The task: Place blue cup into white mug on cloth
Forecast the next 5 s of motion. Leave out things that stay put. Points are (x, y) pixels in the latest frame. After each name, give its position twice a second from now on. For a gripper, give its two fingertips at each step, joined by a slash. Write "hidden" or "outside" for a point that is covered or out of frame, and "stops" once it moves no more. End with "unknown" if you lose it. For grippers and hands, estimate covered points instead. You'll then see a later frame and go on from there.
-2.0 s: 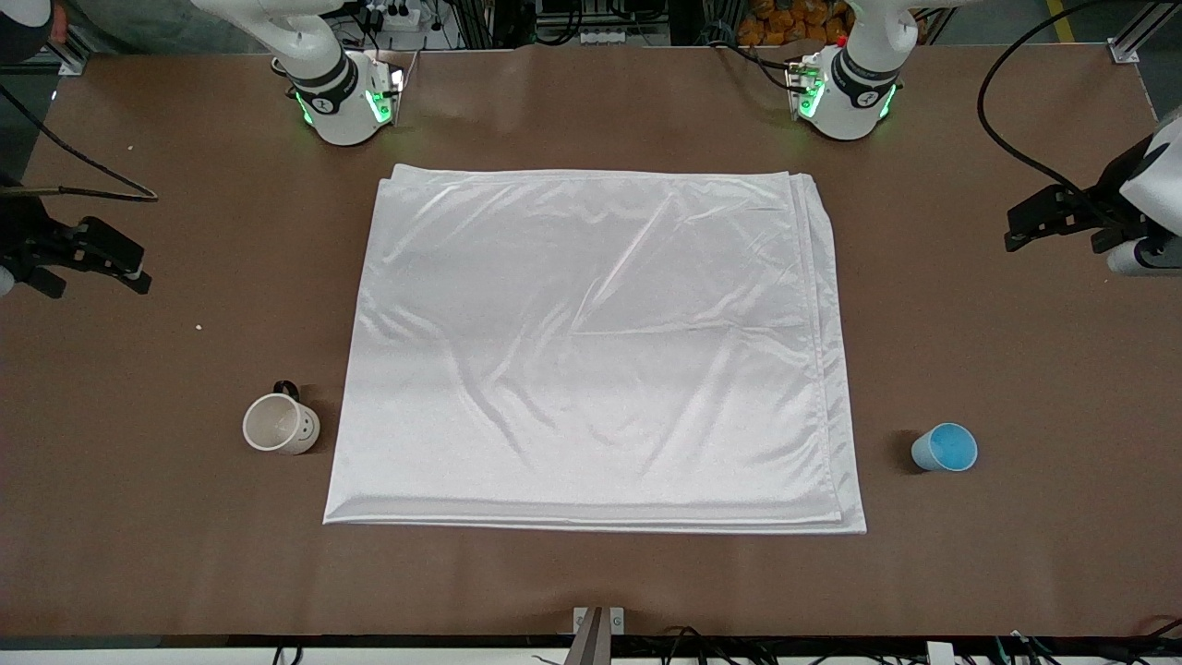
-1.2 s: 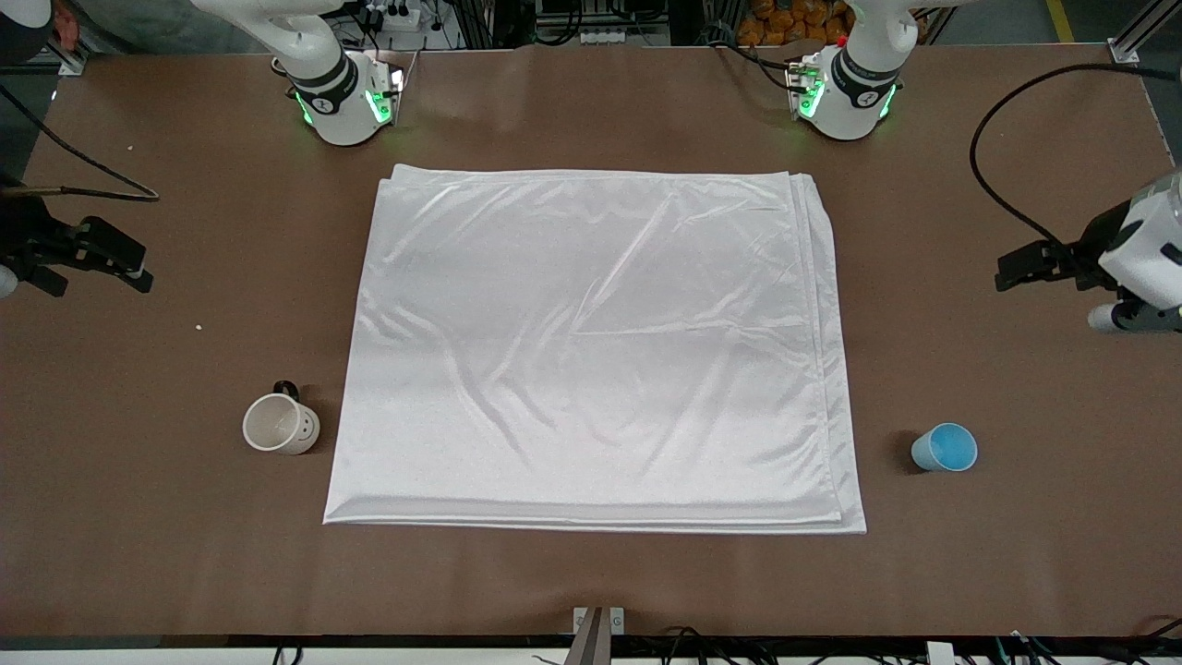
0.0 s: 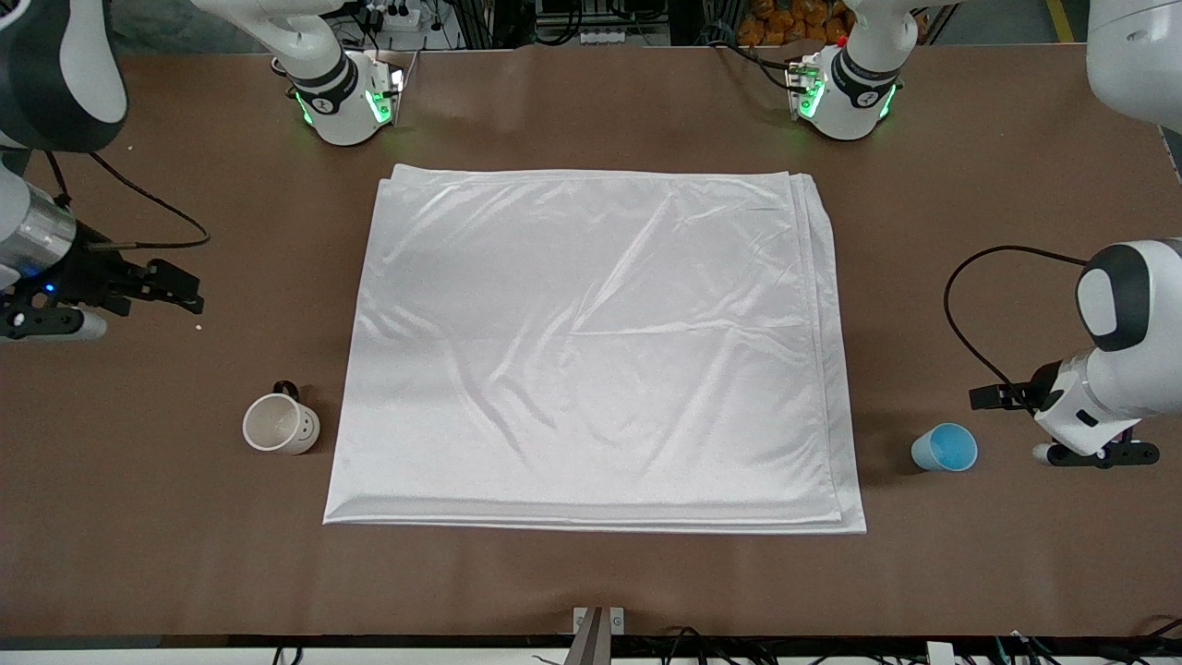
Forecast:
white mug: (281, 423) (281, 423) (281, 423) (281, 423) (300, 423) (325, 424) (349, 425) (443, 400) (543, 374) (585, 372) (619, 370)
blue cup: (944, 447) (944, 447) (944, 447) (944, 447) (950, 449) (957, 451) (964, 454) (926, 451) (874, 443) (813, 422) (757, 402)
robot's left gripper: (975, 405)/(1035, 402) (953, 427)/(1008, 425) (949, 440)/(1003, 438) (943, 446)/(995, 443) (961, 449)/(977, 448) (973, 452)/(975, 452) (991, 457)/(994, 457) (948, 461)/(950, 461) (893, 441)/(896, 440) (815, 414)/(818, 413) (775, 400)/(778, 399)
robot's right gripper: (130, 308)/(197, 307) (200, 339)/(257, 339) (240, 375)/(289, 374) (255, 388)/(298, 388) (275, 393)/(287, 393) (276, 400)/(287, 400) (330, 392)/(342, 393) (447, 361)/(459, 362) (551, 333)/(562, 334) (602, 331)/(612, 332) (611, 337)/(621, 338)

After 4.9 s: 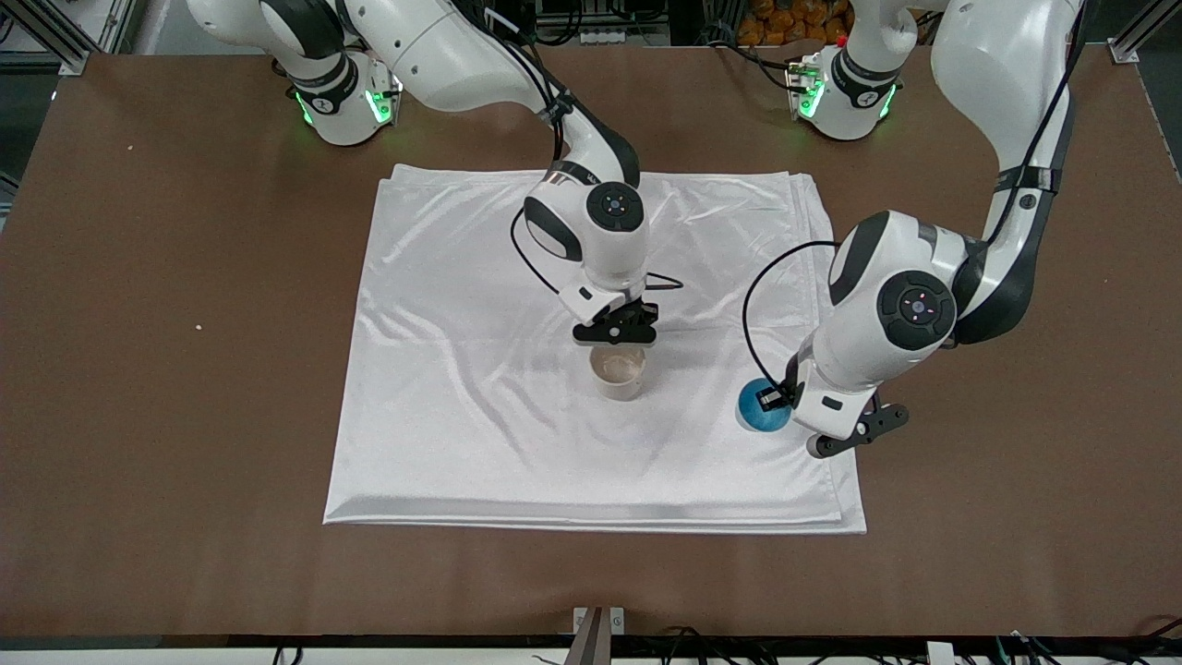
blue cup: (763, 405) (731, 391) (692, 378) (648, 365) (622, 365) stops
robot's left gripper: (777, 401)/(780, 400) (757, 393)/(759, 392) (703, 365)/(705, 364) (660, 350)/(663, 349) (631, 355)/(633, 354) (634, 363)/(637, 361) (631, 368)/(634, 367) (618, 379)/(649, 366) (656, 418)/(704, 397) (792, 465)/(841, 443) (873, 462)/(928, 450)
robot's right gripper: (611, 336)/(621, 336) (601, 340)/(637, 340) (570, 317)/(627, 322) (470, 287)/(537, 292) (337, 291)/(413, 292) (206, 286)/(283, 290) (151, 309)/(222, 315) (132, 310)/(204, 316) (77, 309)/(153, 313) (31, 306)/(109, 314) (10, 305)/(91, 314)

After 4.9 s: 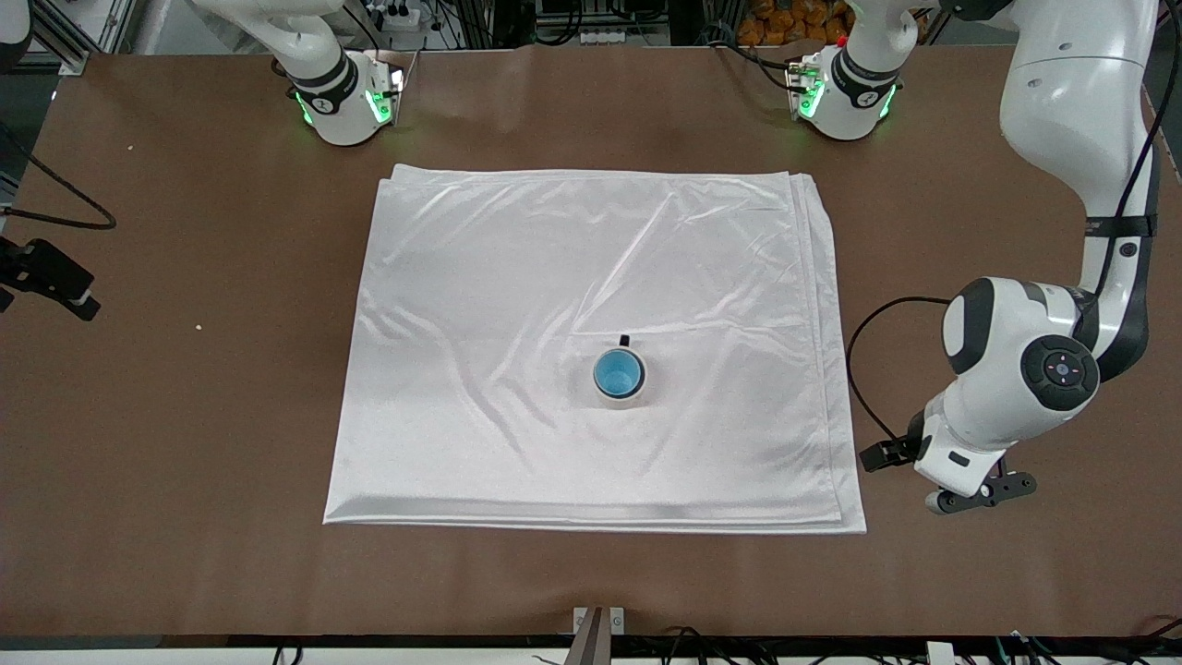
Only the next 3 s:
robot's left gripper: (870, 466)/(924, 453) (919, 439)/(976, 432) (970, 358)/(1037, 352) (999, 268)/(1074, 262) (1016, 227)/(1093, 221) (1022, 218)/(1105, 218) (1019, 217)/(1101, 217)
robot's right gripper: (9, 305)/(90, 314) (3, 295)/(86, 303) (4, 294)/(86, 302) (10, 296)/(92, 305) (27, 295)/(107, 302) (50, 285)/(128, 285) (70, 267)/(146, 265)

